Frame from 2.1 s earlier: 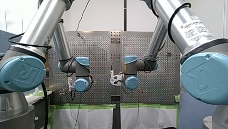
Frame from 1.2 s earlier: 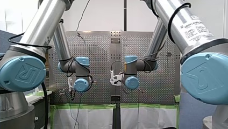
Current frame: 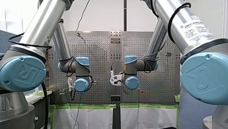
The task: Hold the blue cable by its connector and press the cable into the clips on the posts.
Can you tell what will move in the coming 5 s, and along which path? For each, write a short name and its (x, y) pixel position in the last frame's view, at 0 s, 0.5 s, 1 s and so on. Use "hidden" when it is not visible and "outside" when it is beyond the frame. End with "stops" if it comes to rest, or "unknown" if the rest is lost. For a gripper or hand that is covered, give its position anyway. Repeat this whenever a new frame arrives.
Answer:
blue cable: (84, 93) (84, 93) (84, 93) (84, 93) (84, 93) (84, 93) (83, 94) (81, 97) (79, 97) (78, 92) (79, 86)
robot's left gripper: (90, 79) (90, 79) (90, 79) (90, 79) (90, 79) (90, 79) (89, 79) (85, 86) (85, 84) (83, 78) (85, 66)
robot's right gripper: (121, 76) (121, 76) (121, 76) (121, 76) (121, 76) (122, 77) (121, 77) (116, 87) (119, 95) (120, 86) (116, 70)

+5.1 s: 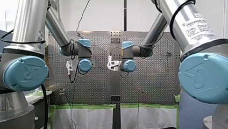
blue cable: (79, 85) (79, 78) (77, 71) (75, 67) (74, 68) (71, 68) (67, 68) (63, 67) stops
robot's left gripper: (85, 64) (84, 54) (81, 42) (78, 34) (75, 35) (72, 36) (66, 36) (63, 36) (67, 38) (66, 37) (67, 35)
robot's right gripper: (116, 67) (117, 50) (117, 34) (113, 36) (110, 34) (106, 35) (103, 32) (104, 34) (106, 37) (102, 34) (103, 36)

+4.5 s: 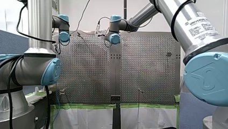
blue cable: (63, 67) (64, 67) (65, 67) (65, 67) (66, 65) (66, 64) (67, 64) (68, 64) (70, 65) (72, 67) (74, 69)
robot's left gripper: (66, 37) (67, 35) (69, 39) (70, 38) (71, 39) (71, 38) (69, 39) (70, 42) (69, 43) (71, 43) (72, 35)
robot's right gripper: (102, 34) (103, 36) (105, 38) (109, 40) (113, 40) (115, 38) (115, 38) (115, 39) (114, 39) (113, 40) (113, 40)

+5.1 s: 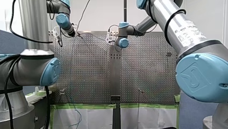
robot's left gripper: (72, 33) (75, 32) (76, 33) (76, 34) (78, 33) (83, 35) (82, 38) (83, 35) stops
robot's right gripper: (113, 40) (113, 41) (113, 41) (113, 42) (113, 42) (114, 42) (115, 43) (114, 46) stops

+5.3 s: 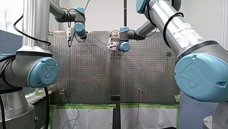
blue cable: (74, 71) (72, 70) (72, 64) (74, 60) (77, 59) (80, 59) (82, 59) (85, 62) (88, 64) (90, 65) (92, 65)
robot's left gripper: (84, 36) (86, 41) (89, 50) (91, 59) (96, 64) (99, 72) (99, 81) (101, 88) (105, 93) (112, 95) (115, 95)
robot's right gripper: (114, 47) (116, 54) (118, 59) (120, 60) (122, 64) (126, 72) (128, 88) (135, 99) (141, 102) (147, 98) (154, 96)

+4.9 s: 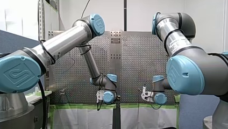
blue cable: (92, 65) (94, 65) (95, 65) (96, 66) (97, 65) stops
robot's left gripper: (114, 95) (118, 94) (122, 95) (126, 93) (127, 93) (128, 94) (126, 93) (127, 92) (127, 90) (127, 94) (127, 88)
robot's right gripper: (153, 96) (160, 96) (164, 93) (165, 90) (167, 90) (167, 90) (167, 93) (168, 91) (167, 88) (167, 85) (168, 86)

